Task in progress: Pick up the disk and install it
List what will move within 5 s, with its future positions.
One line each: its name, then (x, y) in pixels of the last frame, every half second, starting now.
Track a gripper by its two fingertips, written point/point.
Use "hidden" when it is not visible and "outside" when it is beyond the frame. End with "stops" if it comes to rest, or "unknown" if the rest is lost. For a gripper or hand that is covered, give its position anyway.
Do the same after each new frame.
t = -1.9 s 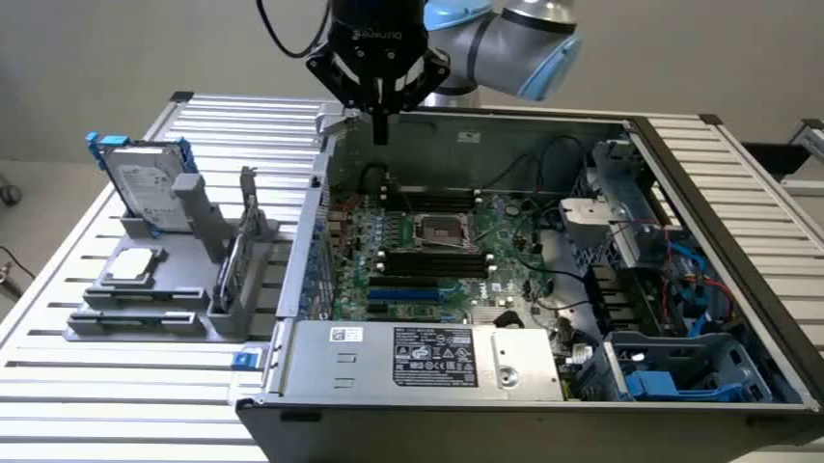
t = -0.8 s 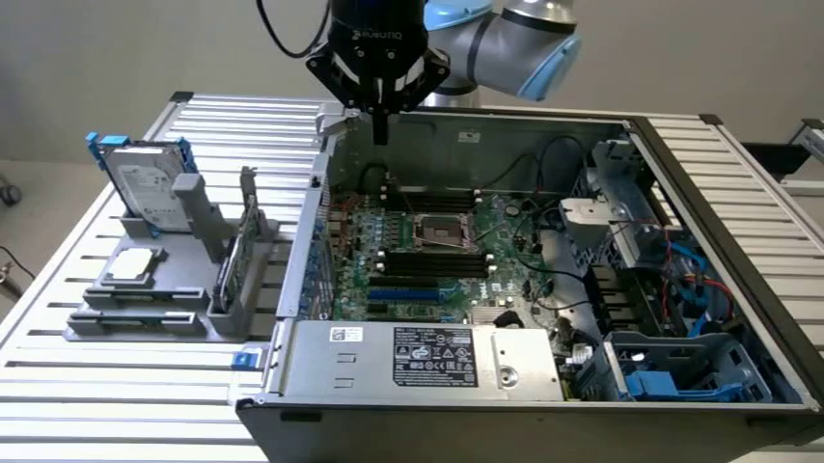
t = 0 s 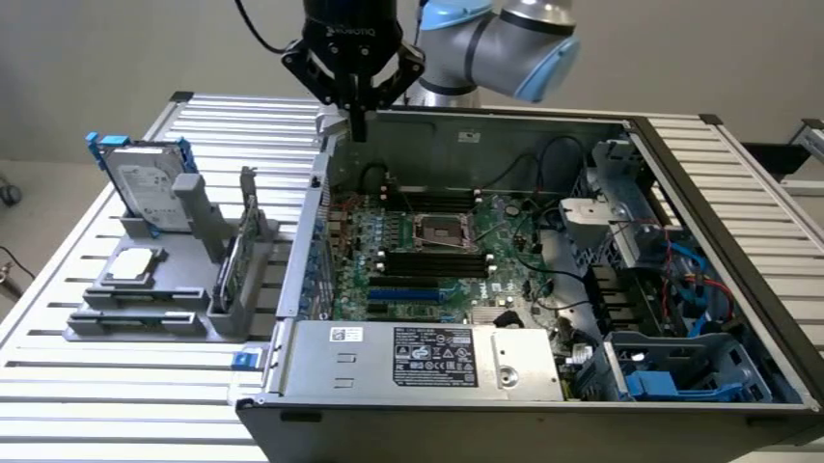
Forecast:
gripper: (359, 138)/(359, 138) (338, 134)/(337, 134) (317, 129)/(317, 129) (297, 124)/(296, 124) (277, 120)/(277, 119) (259, 116)/(258, 116) (240, 116)/(239, 116) (221, 116)/(220, 116) (202, 116)/(201, 116) (183, 116)/(182, 116) (165, 116)/(164, 116)

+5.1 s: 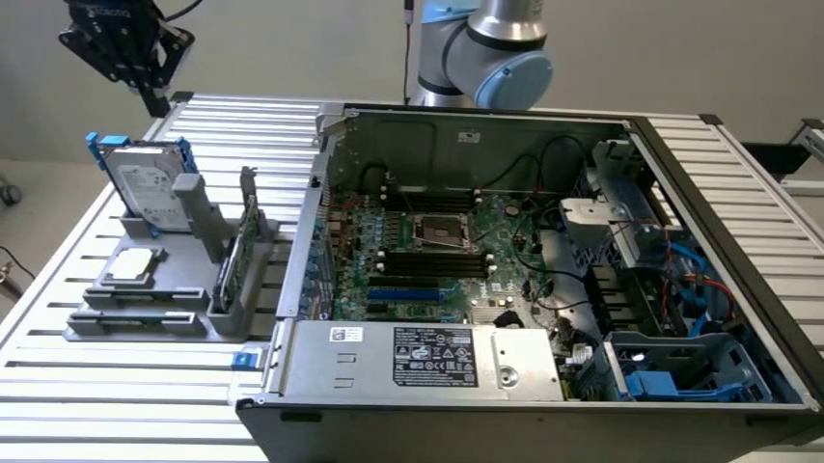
gripper: (161, 116)/(160, 116) (142, 116)/(141, 116) (122, 116)/(121, 116) (108, 116)/(107, 116) stops

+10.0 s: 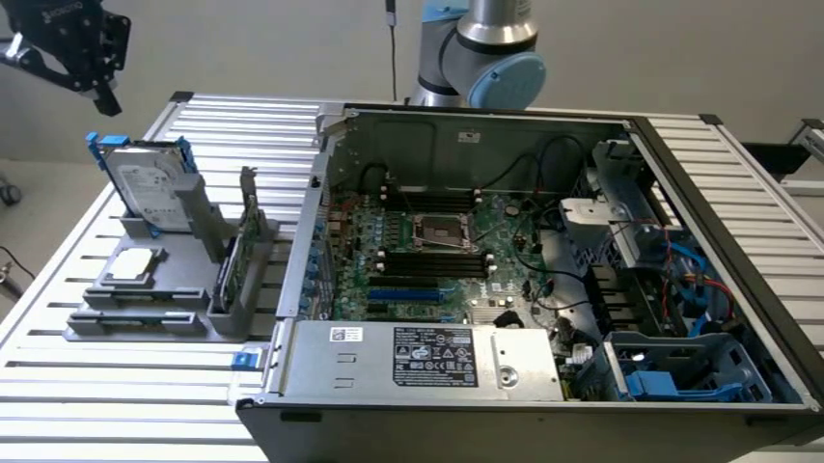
gripper: (113, 115)/(113, 116) (114, 116)/(113, 116) (114, 116)/(114, 116) (115, 116)/(114, 116) (112, 116)/(112, 116) (108, 117)/(108, 117) (108, 117)/(104, 120) (114, 114)/(100, 129) (119, 116)/(101, 137) (122, 123)/(105, 144) (125, 129)/(109, 150)

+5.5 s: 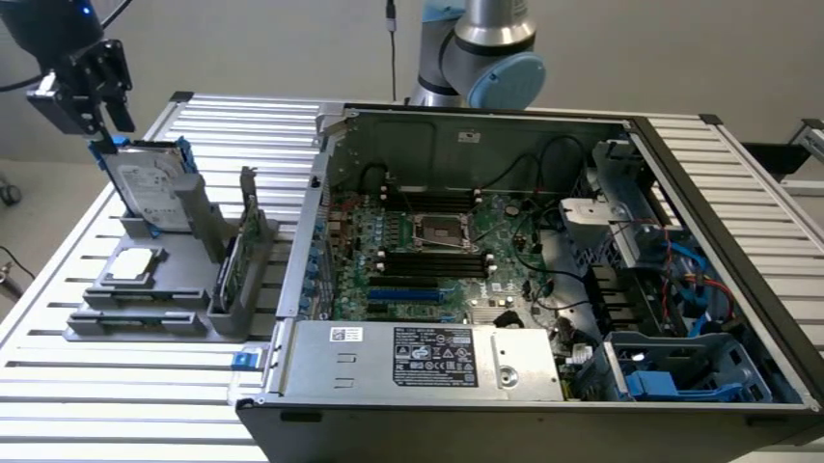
gripper: (128, 135)/(112, 156) (131, 141)/(116, 162) (133, 147)/(119, 168) (133, 151)/(118, 172) (133, 154)/(118, 175) stops

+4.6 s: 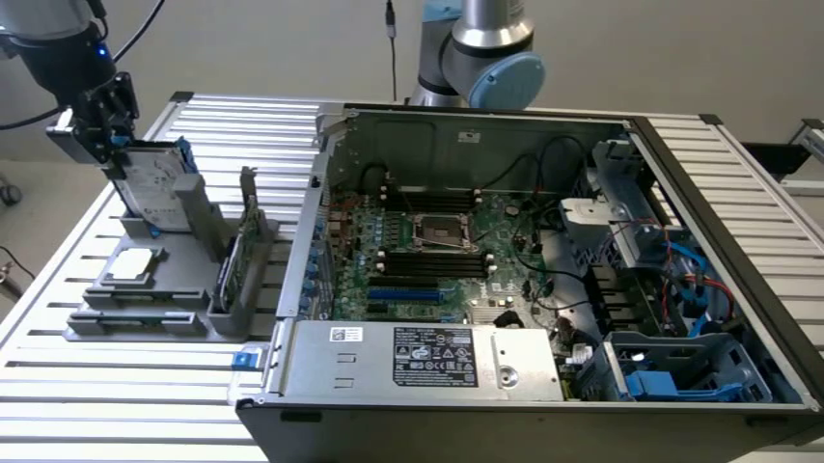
gripper: (134, 159)/(121, 180) (133, 162)/(123, 179) (133, 162)/(123, 179) (132, 165)/(124, 177) (132, 165)/(125, 177) (132, 166)/(125, 177) (132, 165)/(125, 177) (130, 163)/(123, 174) (129, 161)/(122, 172) (127, 157)/(120, 169) (124, 151)/(116, 162)

